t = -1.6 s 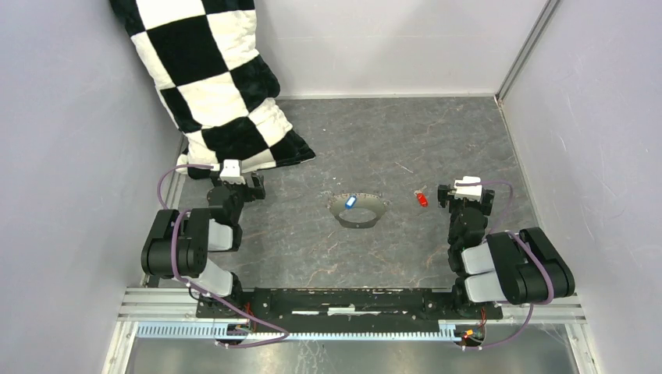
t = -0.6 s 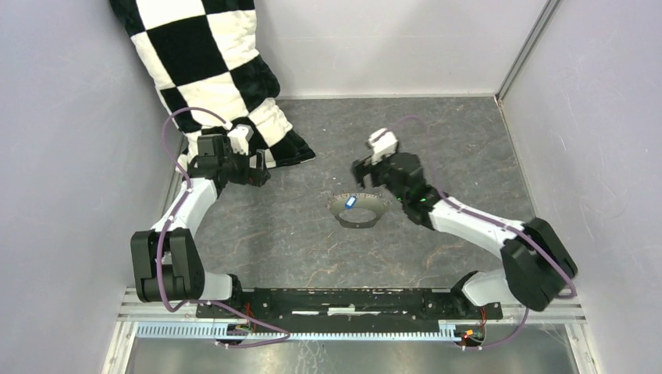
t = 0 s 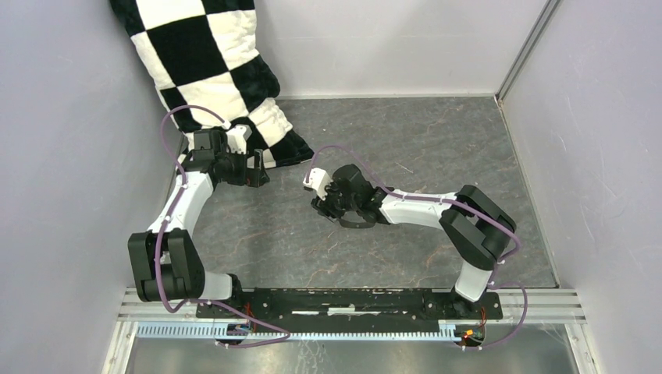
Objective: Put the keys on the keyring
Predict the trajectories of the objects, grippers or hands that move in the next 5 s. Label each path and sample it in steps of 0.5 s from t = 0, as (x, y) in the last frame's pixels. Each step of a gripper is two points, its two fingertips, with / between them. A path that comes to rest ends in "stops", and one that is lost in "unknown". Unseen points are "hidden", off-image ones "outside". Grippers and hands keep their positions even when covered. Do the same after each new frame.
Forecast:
large metal keyring plate: (358, 209) (358, 209) (358, 209) (358, 209) (358, 209) (356, 208) (343, 209) (314, 223) (303, 232) (294, 233) (302, 230)
key with blue tag: hidden hidden hidden hidden hidden hidden hidden (323, 215) (292, 237) hidden hidden
robot's left gripper: (245, 176)/(267, 179) (243, 177)/(266, 180) (244, 180)/(267, 184) (245, 180)/(268, 184) (245, 180)/(268, 184) (246, 180)/(268, 185) (261, 184)/(277, 197) (279, 182)/(284, 205) (290, 195)/(291, 217) (291, 205)/(291, 216) (293, 203)/(293, 213)
robot's right gripper: (320, 211)/(325, 199) (325, 210)/(328, 204) (326, 208)/(329, 202) (329, 203)/(332, 198) (331, 204)/(332, 200) (332, 203)/(332, 203) (322, 191)/(322, 191) (309, 195)/(309, 195) (301, 212)/(301, 212) (299, 209)/(299, 209) (297, 208)/(297, 208)

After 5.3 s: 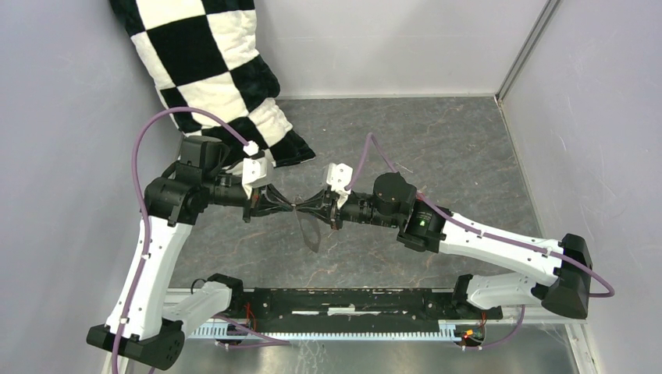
large metal keyring plate: (308, 227) (305, 248) (312, 241) (301, 239) (299, 236) (306, 234) (302, 234) stops
key with blue tag: hidden (312, 241) (315, 233) (299, 225) (289, 220) hidden (308, 226) (299, 222) (318, 224) hidden hidden
robot's left gripper: (293, 207)/(293, 207) (295, 221)/(295, 221) (298, 215)/(298, 215) (296, 215)/(296, 215) (295, 213)/(295, 213) (297, 210)/(297, 210) (297, 211)/(297, 211) (296, 213)/(296, 213) (295, 210)/(295, 222) (295, 217)/(294, 221) (295, 219)/(295, 219)
robot's right gripper: (296, 207)/(296, 207) (321, 208)/(325, 191) (320, 226)/(320, 215) (308, 215)/(309, 209) (306, 215)/(307, 204) (302, 211)/(304, 193) (301, 217)/(303, 202) (293, 212)/(293, 211) (301, 213)/(301, 213) (296, 215)/(296, 215) (294, 217)/(294, 217)

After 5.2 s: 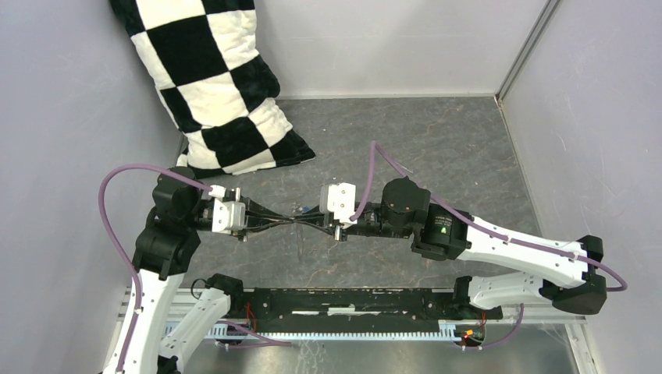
large metal keyring plate: (300, 236) (294, 252) (300, 257) stops
key with blue tag: (304, 210) (309, 248) (308, 241) (308, 240) (307, 239) (308, 248) (307, 227) (300, 244) (306, 240) stops
key with red tag: hidden hidden hidden hidden (421, 197) (421, 197) (421, 197) (421, 198) (420, 199) (393, 197) (366, 205)
robot's left gripper: (295, 219)/(295, 219) (295, 225)/(295, 225) (294, 233)/(294, 233) stops
robot's right gripper: (294, 218)/(294, 218) (297, 228)/(300, 202) (352, 176)/(376, 152) (412, 188)/(438, 186) (408, 193)/(429, 192) (410, 193)/(422, 193) (413, 191)/(420, 191) (415, 190)/(420, 190) (417, 191)/(418, 191) (402, 189)/(402, 189) (361, 197)/(361, 197)

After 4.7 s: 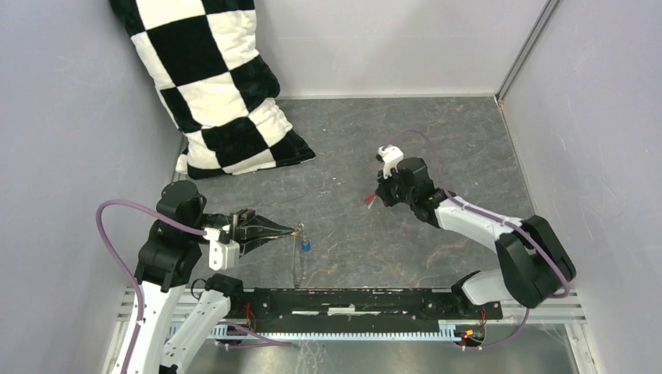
key with blue tag: (306, 245) (303, 233) (304, 233) (308, 232) (309, 243) (305, 250) hidden hidden (305, 253) hidden hidden
key with red tag: (370, 198) (361, 212) (340, 223) (318, 233) (300, 242) (295, 245) stops
robot's right gripper: (378, 191)/(378, 191) (356, 205)/(356, 205) (338, 212)/(338, 212) (318, 232)/(318, 232) (303, 240)/(303, 240) (297, 241)/(297, 241) (297, 237)/(297, 237) (297, 239)/(297, 239) stops

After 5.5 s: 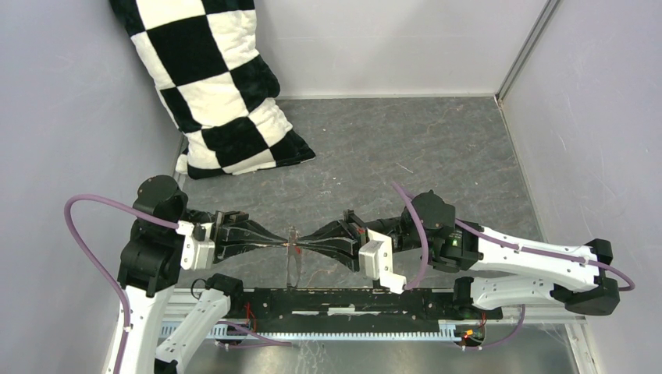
large metal keyring plate: (294, 260) (290, 266) (290, 266) (291, 261) (290, 266) (289, 269) (287, 267) (281, 267) (289, 264) (300, 259) (294, 255)
key with blue tag: hidden (303, 251) (304, 253) hidden hidden hidden (299, 248) hidden (269, 302) (324, 248) hidden
key with red tag: (297, 249) (298, 249) (296, 250) (293, 245) (294, 237) (292, 233) (284, 238) (284, 250) (291, 247) (300, 240) (310, 238)
robot's left gripper: (287, 242)/(287, 242) (287, 243)/(287, 243) (287, 242)/(287, 242) (287, 241)/(287, 241) (287, 244)/(287, 244) (285, 248)/(285, 248) (284, 251)/(284, 251) (283, 255)/(283, 255) (284, 246)/(284, 246) (275, 216)/(277, 233) (283, 220)/(283, 235)
robot's right gripper: (295, 242)/(295, 242) (296, 243)/(296, 243) (296, 246)/(296, 246) (292, 245)/(292, 245) (287, 244)/(287, 244) (281, 245)/(281, 245) (280, 238)/(280, 238) (283, 249)/(283, 249) (291, 240)/(291, 240) (293, 231)/(293, 231) (296, 231)/(296, 231)

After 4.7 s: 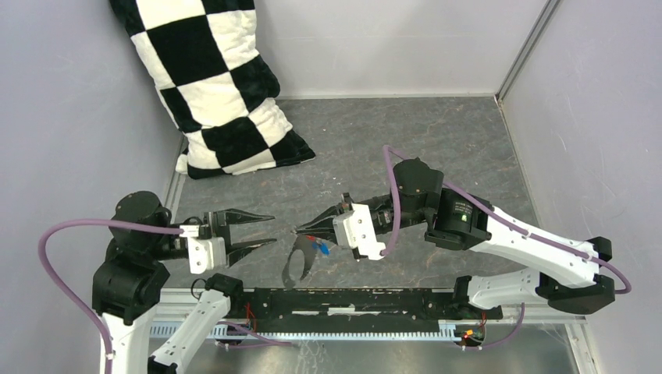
large metal keyring plate: (299, 260) (289, 250) (291, 258) (305, 260) (294, 260) (285, 263) (287, 265) (295, 267) (288, 270) (287, 281) (295, 283)
key with blue tag: (324, 248) hidden (298, 242) (304, 251) hidden (307, 251) (302, 249) hidden hidden (306, 268) (309, 309)
key with red tag: (311, 239) (309, 238) (306, 239) (304, 241) (303, 242) (303, 245) (297, 244) hidden (297, 251) (295, 261) (292, 275)
robot's left gripper: (276, 217)/(278, 236) (287, 223)/(287, 234) (288, 232)/(287, 240) (287, 239)/(287, 241) (288, 235)/(287, 245) (288, 237)/(287, 242) (288, 240)/(288, 240) (288, 242)/(288, 242) (287, 246)/(287, 246) stops
robot's right gripper: (296, 230)/(296, 230) (296, 231)/(296, 231) (294, 234)/(294, 234) (293, 235)/(293, 235) (292, 237)/(292, 237) (290, 239)/(290, 239) (287, 241)/(287, 241) (287, 240)/(287, 240) (280, 242)/(280, 242) (280, 244)/(276, 234) (279, 240)/(276, 231)

